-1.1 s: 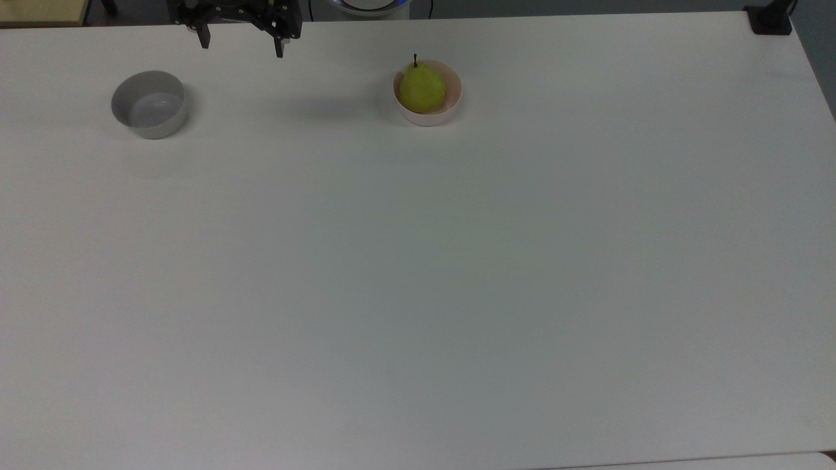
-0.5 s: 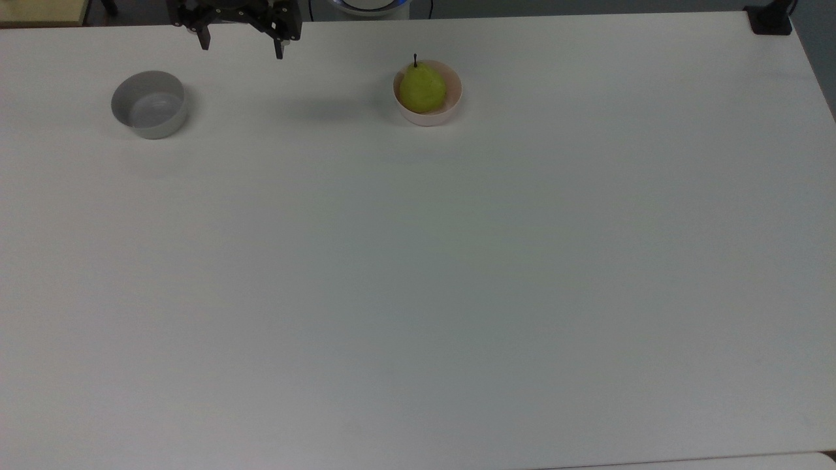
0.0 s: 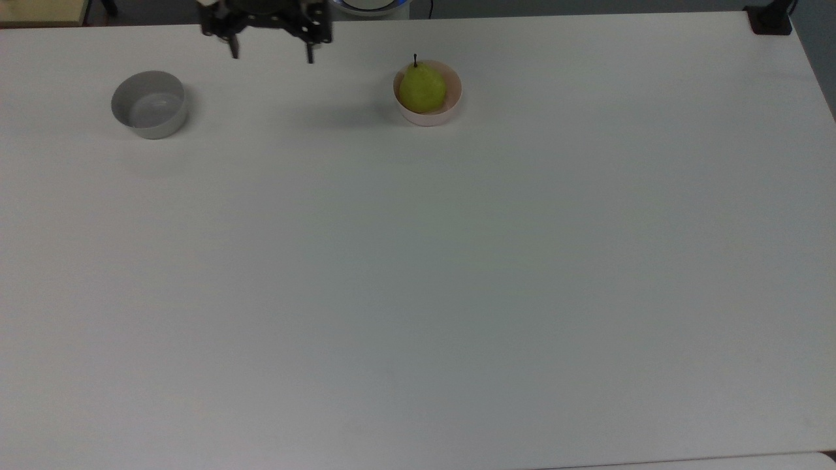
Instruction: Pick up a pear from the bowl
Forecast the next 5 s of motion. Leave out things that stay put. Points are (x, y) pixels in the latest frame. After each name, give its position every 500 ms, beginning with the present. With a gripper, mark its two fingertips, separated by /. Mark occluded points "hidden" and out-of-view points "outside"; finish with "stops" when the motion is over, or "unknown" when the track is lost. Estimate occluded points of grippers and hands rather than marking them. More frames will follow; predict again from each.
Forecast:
green pear: (422, 87) (422, 87) (422, 87) (422, 87) (422, 87) (422, 87) (424, 81) (423, 43) (365, 63) (308, 90) (308, 140)
gripper: (244, 53)/(310, 57) (375, 44)/(437, 31) (393, 41)/(449, 23) (395, 70)/(444, 51) (402, 87)/(443, 69) (408, 87)/(439, 72) (409, 81)/(442, 66) (406, 40)/(442, 22) (325, 61)/(367, 49) (274, 82)/(317, 72) (285, 135)/(324, 125)

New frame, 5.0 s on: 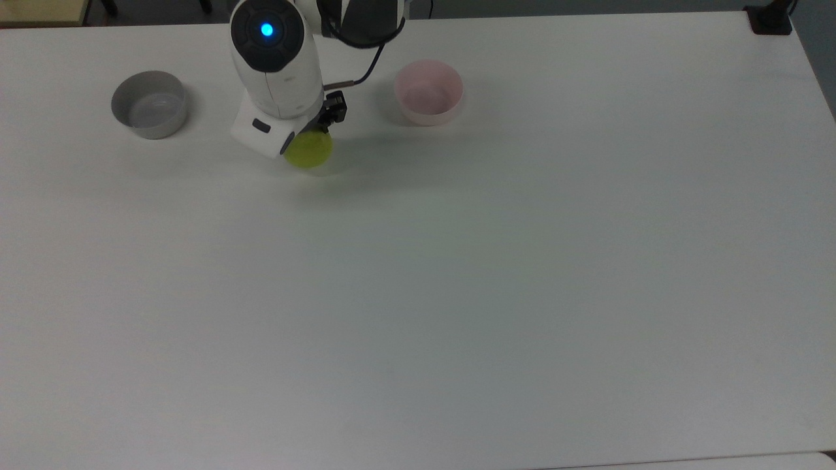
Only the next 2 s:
gripper: (286, 137)/(325, 127) (282, 147)/(330, 135) (271, 144)/(326, 131) (228, 63)/(295, 69) (199, 45)/(264, 58)

